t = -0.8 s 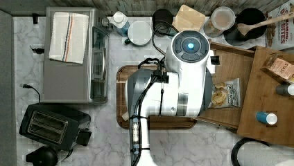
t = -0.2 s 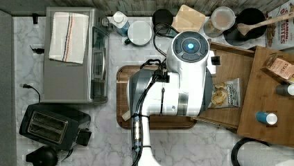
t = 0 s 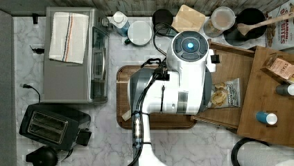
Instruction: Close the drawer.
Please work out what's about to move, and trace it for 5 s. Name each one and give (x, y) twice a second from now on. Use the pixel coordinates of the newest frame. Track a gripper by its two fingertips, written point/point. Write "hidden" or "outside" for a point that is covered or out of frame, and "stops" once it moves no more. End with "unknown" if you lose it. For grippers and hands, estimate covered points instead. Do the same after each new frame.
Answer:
wooden drawer: (225, 85) (225, 85) (225, 85) (225, 85) (225, 85) (226, 85) (228, 86) (241, 88) (259, 92) (268, 94) (268, 94)
bag of potato chips: (221, 95) (221, 95) (221, 95) (221, 95) (221, 95) (221, 95) (223, 96) (234, 98) hidden hidden hidden
robot gripper: (180, 65)/(180, 68) (174, 62)/(174, 66) (170, 61)/(171, 65) (170, 63)/(171, 66) (169, 64)/(171, 68) (172, 66)/(173, 70) (185, 70)/(186, 73) (202, 73)/(203, 76) (229, 76)/(230, 79) (240, 77)/(241, 80) (240, 76)/(241, 80)

